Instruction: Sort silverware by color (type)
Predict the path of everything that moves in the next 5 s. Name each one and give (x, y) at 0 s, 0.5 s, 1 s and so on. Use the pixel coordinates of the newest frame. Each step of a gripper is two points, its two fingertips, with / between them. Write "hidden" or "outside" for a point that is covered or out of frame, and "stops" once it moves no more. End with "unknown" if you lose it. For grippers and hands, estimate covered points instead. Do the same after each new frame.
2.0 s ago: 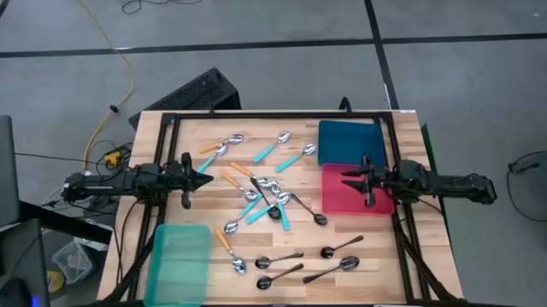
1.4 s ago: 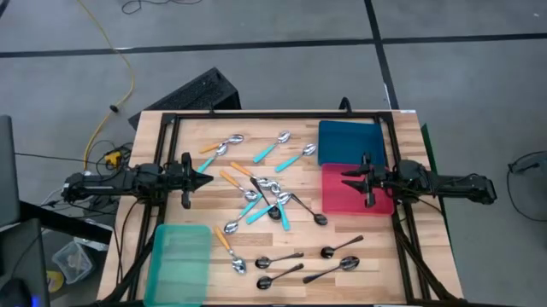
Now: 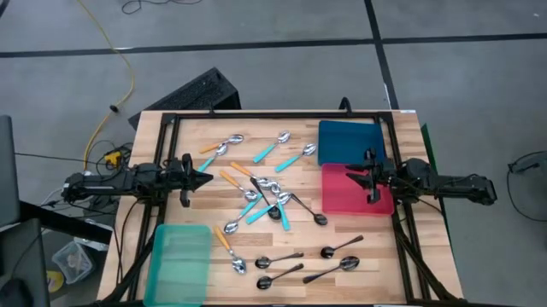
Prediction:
robot's left gripper: (213, 178)/(213, 178) (211, 172)/(211, 172) (210, 164)/(210, 164) (207, 158)/(207, 158) (198, 146)/(198, 147) (185, 139)/(185, 143) (196, 143)/(197, 149) stops
robot's right gripper: (345, 174)/(345, 167) (348, 166)/(348, 160) (347, 167)/(347, 161) (347, 167)/(347, 160) (358, 156)/(359, 145) (351, 150)/(353, 137) (315, 158)/(319, 145) (298, 176)/(303, 163) (290, 196)/(293, 183) (273, 212)/(271, 198) (268, 214)/(265, 201)

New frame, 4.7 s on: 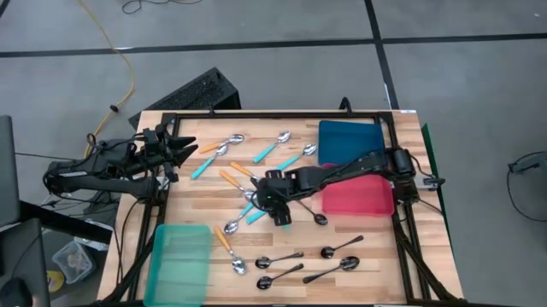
teal-handled spoon: (269, 207) (269, 207) (269, 207) (268, 204) (266, 201) (256, 199) (245, 183) (227, 184) (211, 203) (197, 219) (188, 230)
teal-handled spoon: (280, 206) (280, 206) (280, 205) (282, 204) (283, 203) (276, 202) (261, 198) (260, 199) (263, 202) stops
orange-handled spoon: (251, 175) (251, 175) (254, 172) (259, 171) stops
robot's right gripper: (268, 210)/(266, 197) (269, 214)/(266, 201) (274, 213)/(271, 201) (275, 210)/(274, 203) (275, 207)/(275, 205) (264, 202)/(264, 200) (249, 189)/(249, 187) (235, 177)/(235, 175) (209, 204)/(209, 202) (198, 220)/(197, 218) (185, 233)/(184, 231)

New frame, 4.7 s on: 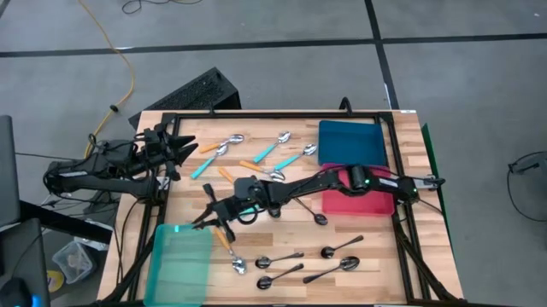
teal-handled spoon: (191, 225) (186, 233) (190, 248) (194, 256) (195, 257) (196, 258) (198, 259) (200, 260) (201, 261) (199, 264) (196, 264)
robot's right gripper: (192, 227)/(191, 224) (186, 234)/(185, 232) (193, 249)/(192, 247) (196, 251)/(194, 249) (195, 247)/(193, 245) (197, 246)/(195, 245) (201, 249)/(199, 248) (200, 249)/(199, 248) (200, 249)/(199, 248) (201, 249)/(198, 247) (194, 224)/(191, 220)

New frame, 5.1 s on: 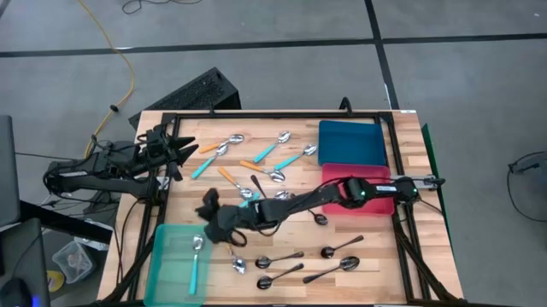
robot's right gripper: (198, 214)/(196, 210) (261, 193)/(260, 187) (284, 200)/(283, 195) (306, 213)/(306, 208) (301, 211)/(304, 202) (301, 208)/(304, 200) (301, 206)/(302, 204) (297, 206)/(297, 206) (298, 207)/(298, 207) (303, 216)/(306, 208) (302, 215)/(305, 207)

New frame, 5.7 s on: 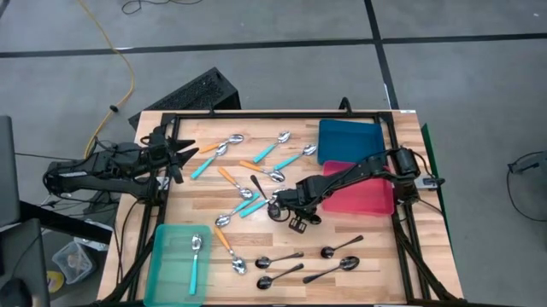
black spoon: (303, 210) (301, 209) (299, 206) (303, 189) (326, 167) (354, 172) (352, 188) (352, 191) (352, 193) stops
robot's right gripper: (307, 214)/(307, 213) (303, 215)/(303, 215) (299, 213)/(299, 213) (302, 193)/(302, 192) (326, 162)/(326, 162) (353, 170)/(353, 170) (351, 189)/(351, 188) (350, 196)/(350, 195) (351, 197)/(352, 196) stops

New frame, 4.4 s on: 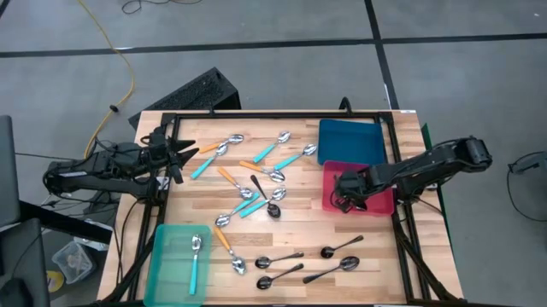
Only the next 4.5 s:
robot's right gripper: (351, 197)/(352, 197) (351, 199)/(353, 198) (349, 200)/(354, 197) (335, 195)/(339, 192) (303, 208)/(305, 202) (286, 199)/(288, 194) (266, 180)/(270, 170) (265, 171)/(270, 161) (267, 175)/(271, 166) (268, 174)/(271, 167)

